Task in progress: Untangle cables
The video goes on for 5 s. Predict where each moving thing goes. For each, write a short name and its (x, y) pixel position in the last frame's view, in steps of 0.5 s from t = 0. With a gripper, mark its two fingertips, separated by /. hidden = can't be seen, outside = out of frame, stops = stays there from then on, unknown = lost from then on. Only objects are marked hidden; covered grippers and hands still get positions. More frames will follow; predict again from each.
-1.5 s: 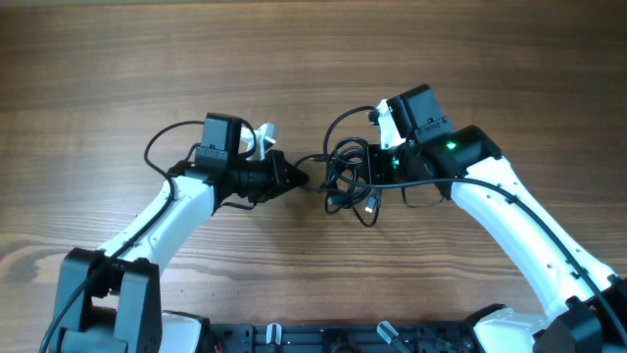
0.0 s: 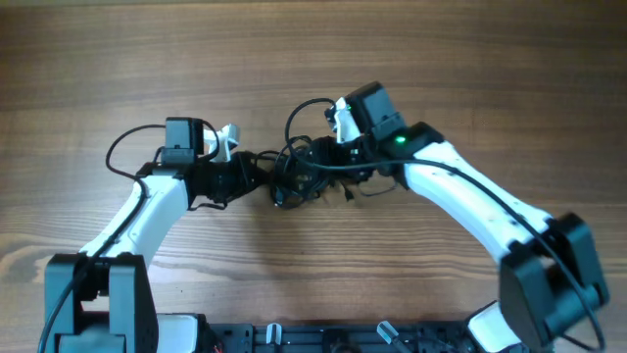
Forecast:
thin black cable: (306, 178) (309, 175) (313, 176) (304, 175) (299, 177) (297, 178) (299, 177) (304, 169) (313, 148) (377, 119) (457, 115)
long black USB cable: (296, 175) (299, 172) (306, 174) (297, 174) (297, 179) (297, 181) (301, 179) (305, 174) (296, 169) (269, 174) (259, 179)
thick coiled black cable: (293, 180) (297, 176) (303, 180) (294, 180) (293, 185) (293, 187) (297, 185) (301, 179) (294, 175) (268, 179) (258, 184)
robot's left gripper: (267, 177)/(268, 177) (284, 168)/(284, 167) (295, 172)/(295, 172) (281, 157)/(281, 157) (281, 154)/(281, 154) (279, 151)/(279, 151) (278, 160)/(282, 140) (273, 167)/(285, 149) (294, 174)/(295, 174) (250, 186)/(253, 186) (222, 197)/(224, 196)
robot's right gripper: (297, 169)/(317, 173) (283, 165)/(300, 174) (299, 153)/(306, 156) (296, 176)/(297, 167) (280, 174)/(282, 172) (279, 167)/(281, 165) (284, 163)/(284, 163) (296, 145)/(296, 145) (299, 134)/(298, 134) (413, 68)/(413, 68) (509, 59)/(509, 59)

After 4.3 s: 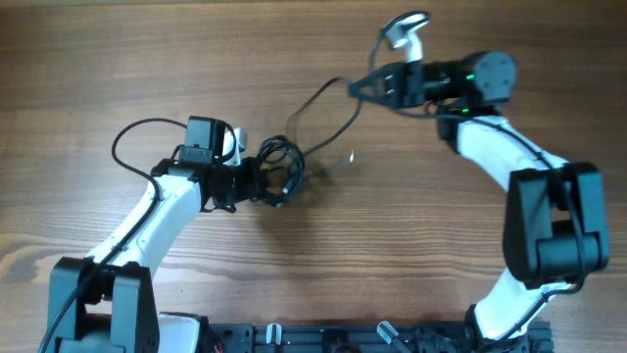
thin black cable: (321, 129) (460, 103) (452, 133) (443, 163) (424, 176) (412, 183) (408, 185) (404, 180) (400, 175) (408, 174) (444, 146)
long black USB cable: (281, 169) (251, 181) (271, 175) (291, 168) stops
thick coiled black cable: (280, 174) (251, 186) (270, 181) (289, 175) stops
robot's left gripper: (263, 184)/(265, 183) (232, 196)/(234, 195) (256, 182)/(258, 181) (277, 182)/(279, 181) stops
robot's right gripper: (353, 91)/(352, 91) (498, 56)/(498, 56) (487, 94)/(487, 94) (451, 121)/(450, 121) (420, 146)/(420, 146) (412, 142)/(413, 142) (401, 178)/(440, 193) (413, 159)/(458, 175) (383, 177)/(428, 179) (382, 173)/(401, 167) (406, 157)/(407, 157)

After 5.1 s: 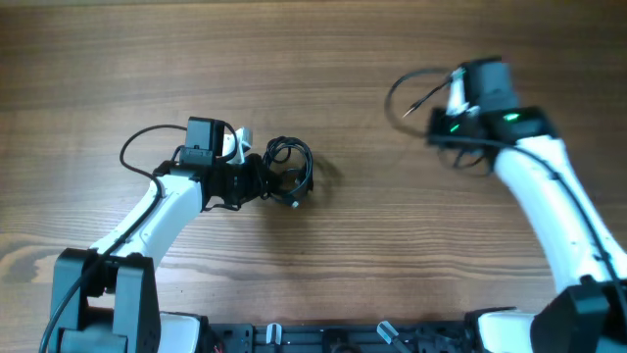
thin black cable: (455, 137) (588, 152) (598, 162) stops
long black USB cable: (289, 168) (288, 168) (289, 171) (304, 167) (315, 163) (322, 148) (320, 147) (322, 148) (325, 150) (321, 148) (318, 150)
thick coiled black cable: (288, 175) (287, 175) (287, 176) (302, 173) (315, 169) (326, 154) (324, 153) (325, 152) (328, 151) (323, 144) (340, 141)
robot's left gripper: (276, 182)/(279, 181) (276, 182)/(278, 181) (274, 183)/(278, 181) (299, 173)/(300, 173) (303, 176)/(304, 176) (296, 185)/(304, 183) (293, 176)/(300, 159) (291, 176)/(297, 160) (306, 182)/(312, 168) (301, 176)/(307, 151) (306, 166)/(306, 166)
robot's right gripper: (444, 125)/(444, 125) (590, 143)/(591, 144) (569, 115)/(609, 148) (410, 127)/(441, 134) (326, 162)/(329, 162) (339, 149)/(340, 149) (335, 147)/(337, 147) stops

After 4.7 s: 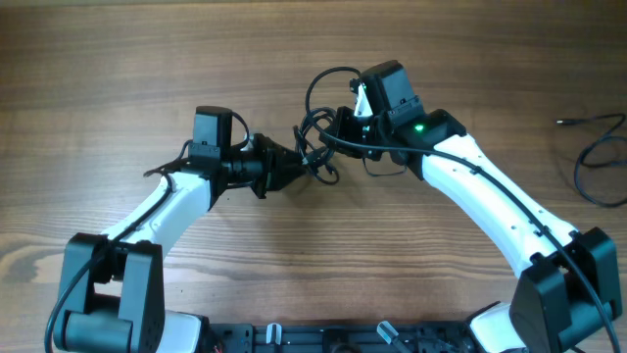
long black USB cable: (317, 146) (319, 153) (320, 160) (337, 168) (376, 177) (398, 187) (370, 200) (366, 211) (356, 210) (346, 210) (335, 205)
thick coiled black cable: (319, 140) (354, 142) (388, 144) (404, 144) (393, 141) (376, 145) (349, 172) (337, 184) (323, 182) (310, 179) (300, 175)
robot's left gripper: (306, 170)/(308, 160) (304, 178)/(305, 178) (234, 188)/(234, 188) (184, 204)/(184, 204) (156, 223)/(156, 223) (240, 205)/(248, 196) (286, 182)/(298, 179) (296, 186)/(309, 185) (314, 192)/(320, 192) (300, 181)/(301, 180) (290, 175)/(290, 174)
robot's right gripper: (323, 137)/(324, 137) (348, 154)/(350, 154) (412, 136)/(413, 136) (448, 146)/(450, 147) (502, 144)/(504, 145) (388, 135)/(389, 135) (347, 176)/(347, 175) (354, 178)/(355, 178) (335, 188)/(336, 188) (325, 162)/(338, 157) (320, 195)/(342, 192)

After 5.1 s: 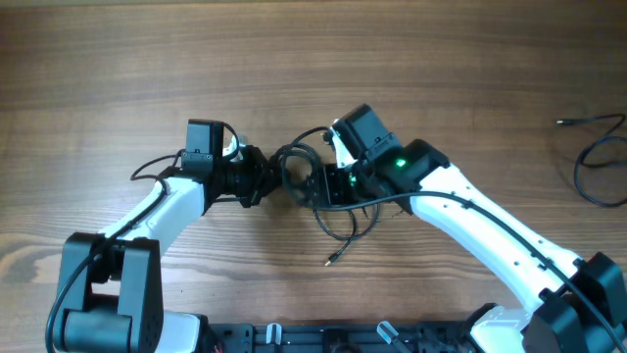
long black USB cable: (333, 204) (327, 204) (323, 204) (324, 196) (327, 175) (329, 155) (334, 166) (373, 171) (343, 177) (294, 182) (315, 184)
thick coiled black cable: (298, 175) (291, 174) (287, 174) (289, 173) (293, 171) (297, 170) (282, 178) (253, 183) (245, 181) (243, 177) (273, 169)
robot's left gripper: (289, 175)/(290, 174) (289, 175)/(289, 174) (288, 175)/(289, 174) (288, 175)/(289, 174) (288, 175)/(288, 174) (292, 174)/(292, 174) (277, 184)/(277, 183) (235, 195)/(235, 194) (233, 195)/(233, 194) (233, 190)/(234, 189) (268, 173)/(268, 172)
robot's right gripper: (309, 193)/(335, 190) (314, 192)/(323, 192) (303, 208)/(313, 205) (287, 205)/(297, 201) (304, 188)/(305, 188) (376, 150)/(377, 150) (449, 148)/(451, 148) (597, 137)/(598, 138) (510, 178)/(519, 189) (374, 144)/(399, 149) (280, 151)/(299, 154)

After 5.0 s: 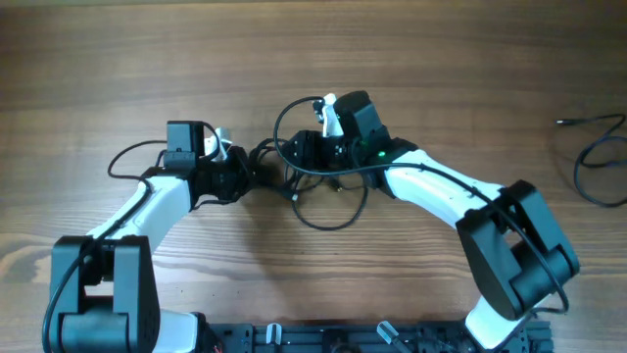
long black USB cable: (315, 184) (317, 183) (317, 175) (323, 173) (323, 170) (309, 155) (296, 141) (299, 147) (303, 154) (296, 158) (304, 180)
thick coiled black cable: (273, 169) (278, 167) (281, 166) (289, 167) (293, 170) (280, 172) (267, 175) (285, 167) (293, 174) (281, 182) (283, 209)
robot's left gripper: (268, 173)/(268, 172) (271, 171)/(272, 171) (276, 169)/(276, 169) (285, 170)/(286, 170) (293, 171)/(294, 170) (275, 182)/(275, 181) (256, 182)/(257, 182) (282, 169)/(282, 169) (286, 177)/(287, 177) (274, 178)/(275, 178) (287, 215)/(288, 215)
robot's right gripper: (280, 151)/(299, 154) (293, 147)/(309, 154) (291, 114)/(291, 114) (299, 131)/(319, 143) (310, 124)/(312, 125) (372, 102)/(372, 102) (382, 147)/(387, 152) (290, 155)/(317, 148) (296, 129)/(316, 120) (293, 150)/(313, 144) (287, 162)/(308, 157)

